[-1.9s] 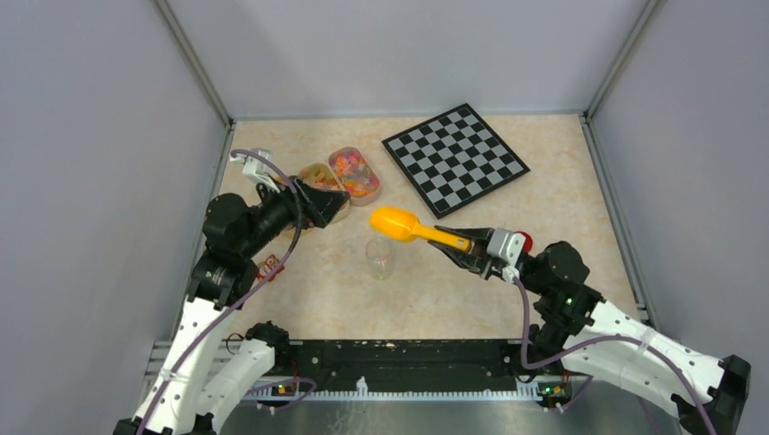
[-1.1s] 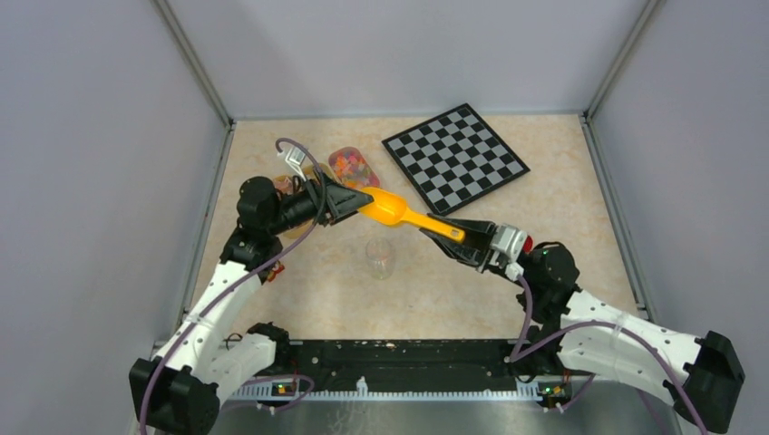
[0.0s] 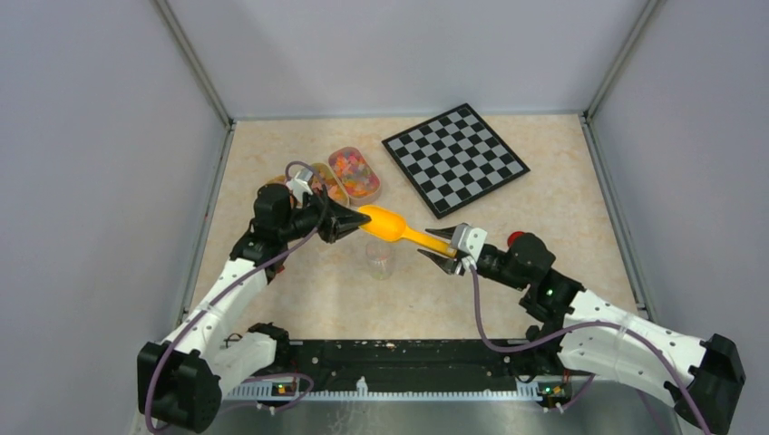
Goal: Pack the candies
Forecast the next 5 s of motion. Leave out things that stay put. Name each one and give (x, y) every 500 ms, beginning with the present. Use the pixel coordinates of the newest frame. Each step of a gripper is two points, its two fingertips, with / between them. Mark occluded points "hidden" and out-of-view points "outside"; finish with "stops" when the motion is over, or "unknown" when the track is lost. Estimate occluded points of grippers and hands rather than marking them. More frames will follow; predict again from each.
orange plastic scoop: (398, 228) (397, 230) (397, 232) (397, 233) (394, 232) (394, 190) (371, 189) (360, 186) stops
robot's left gripper: (369, 217)/(369, 217) (367, 220)/(367, 220) (367, 221)/(367, 221) (369, 224)/(369, 224) (367, 228)/(370, 218) (326, 185)/(343, 166) (310, 152)/(330, 142) (309, 148)/(318, 144) (324, 153)/(330, 148) stops
robot's right gripper: (418, 248)/(424, 231) (414, 248)/(421, 230) (412, 249)/(422, 224) (415, 247)/(422, 229) (416, 242)/(419, 233) (407, 195)/(414, 188) (380, 192)/(386, 187) (366, 184)/(372, 178) (367, 185)/(372, 180) (366, 183)/(371, 178) (370, 192)/(375, 187)

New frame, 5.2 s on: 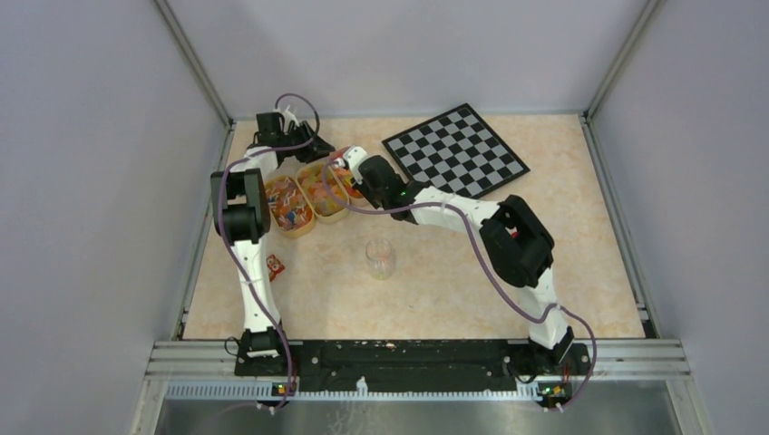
orange plastic scoop: (357, 185) (357, 184) (358, 181) (359, 179) (363, 175) (367, 170) (377, 161) (392, 177) (405, 207) (414, 236) (418, 247)
robot's left gripper: (329, 152)/(333, 148) (329, 152)/(333, 148) (329, 152)/(333, 148) (329, 152)/(333, 148) (325, 149)/(333, 141) (310, 126)/(328, 114) (297, 125)/(318, 113) (312, 169)/(335, 162) (308, 195)/(333, 189) (305, 216)/(332, 212) (308, 219)/(335, 217)
robot's right gripper: (371, 192)/(376, 187) (371, 192)/(377, 188) (375, 196)/(380, 191) (377, 197)/(383, 192) (381, 192)/(386, 187) (381, 188)/(386, 183) (392, 181)/(398, 176) (411, 191)/(417, 185) (430, 226)/(435, 218) (445, 251)/(449, 243) (452, 262)/(454, 254)

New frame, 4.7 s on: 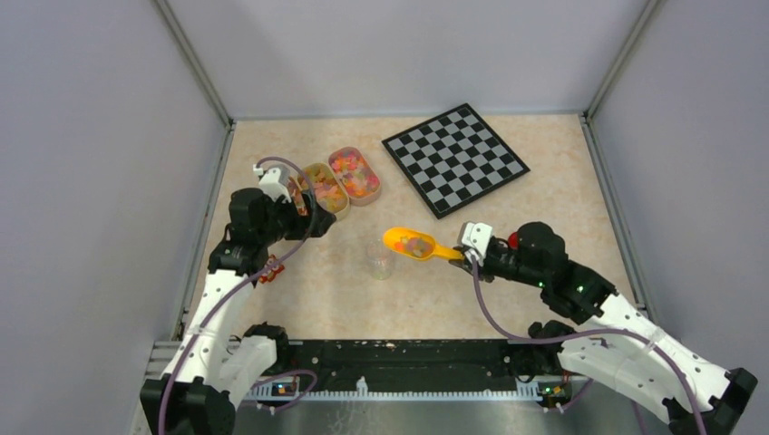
robot's right gripper: (450, 258)/(453, 249) (451, 263)/(453, 254) (450, 263)/(452, 254) (444, 265)/(446, 256) (445, 262)/(447, 254) (444, 260)/(446, 251) (442, 257)/(445, 248) (440, 257)/(442, 248) stops

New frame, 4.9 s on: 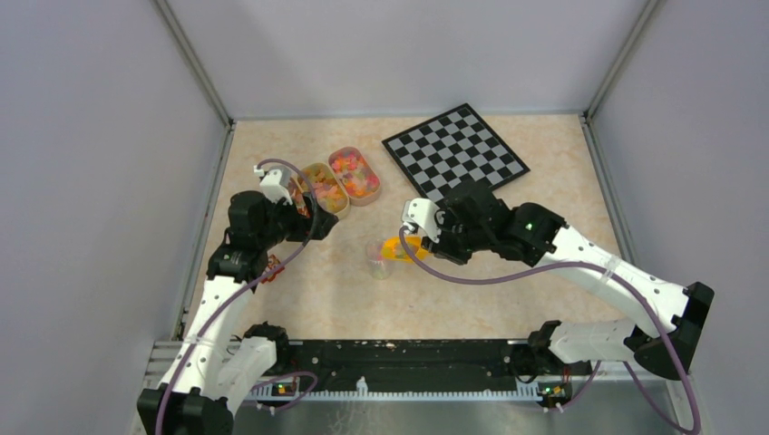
orange plastic scoop: (411, 248) (411, 248) (411, 248) (411, 248) (411, 248) (411, 248) (411, 247) (410, 253) (386, 219) (373, 177) (374, 173)
robot's left gripper: (308, 217)/(336, 217) (309, 217)/(336, 217) (309, 217)/(336, 217) (309, 217)/(336, 217) (308, 217)/(336, 217) (309, 217)/(336, 217) (309, 217)/(336, 217) (308, 217)/(336, 217) (301, 219)/(330, 214) (273, 201)/(298, 181) (294, 163)/(309, 148)
robot's right gripper: (436, 253)/(438, 244) (436, 252)/(438, 243) (436, 251)/(438, 243) (436, 250)/(437, 241) (435, 249)/(437, 241) (432, 248)/(434, 239) (433, 247)/(434, 238) (436, 250)/(437, 241) (425, 227)/(427, 218) (392, 167)/(397, 160) (382, 176)/(386, 170)

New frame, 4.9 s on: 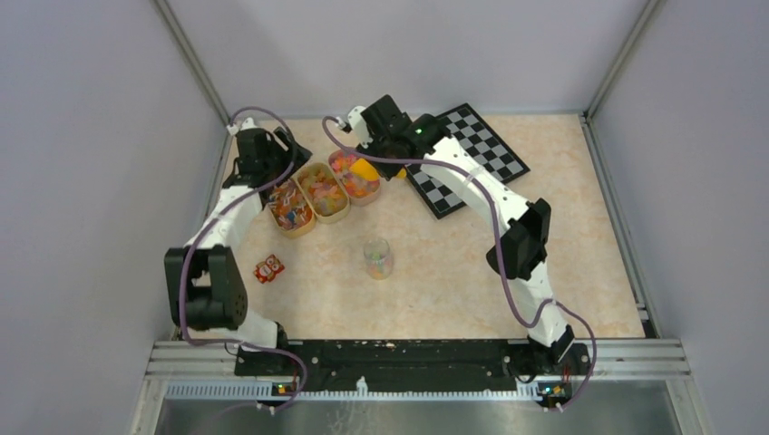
orange plastic scoop: (374, 172) (373, 181) (369, 183) (365, 184) (363, 184) (362, 182) (364, 179) (365, 176) (362, 174) (363, 169) (372, 164)
robot's left gripper: (292, 168)/(309, 153) (318, 156)/(328, 147) (325, 151)/(332, 144) (328, 154)/(335, 147) (330, 154)/(336, 146) (330, 154)/(336, 146) (330, 154)/(337, 146) (328, 154)/(337, 143) (321, 141)/(332, 129) (307, 131)/(324, 119) (291, 147)/(316, 138)
robot's right gripper: (381, 174)/(386, 168) (380, 181)/(385, 176) (378, 188)/(382, 183) (373, 185)/(377, 179) (370, 190)/(374, 184) (371, 192)/(375, 187) (375, 194)/(379, 189) (376, 193)/(381, 188) (374, 186)/(378, 181) (379, 188)/(384, 183) (393, 186)/(398, 180)

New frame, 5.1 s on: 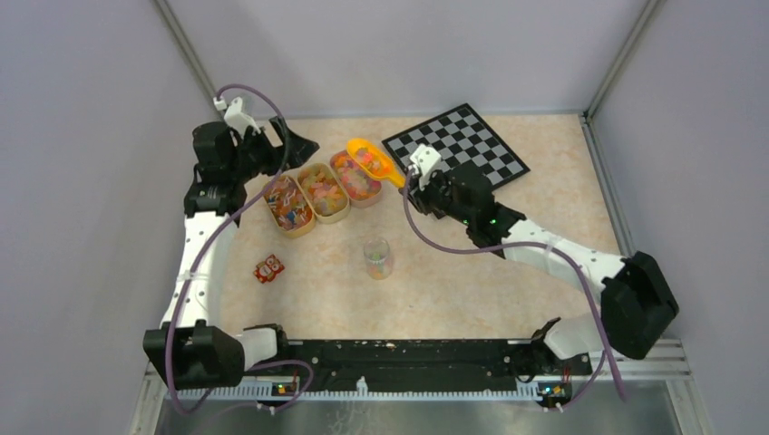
orange plastic scoop: (376, 163) (397, 192) (408, 232) (410, 251) stops
robot's left gripper: (292, 151)/(316, 144) (301, 174)/(323, 167) (309, 211)/(331, 204) (307, 218)/(330, 213) stops
robot's right gripper: (401, 188)/(406, 182) (424, 211)/(429, 204) (440, 252)/(443, 245) (444, 263)/(447, 255) (446, 262)/(449, 254) (446, 257)/(448, 249) (445, 258)/(447, 249) (443, 258)/(445, 250) stops

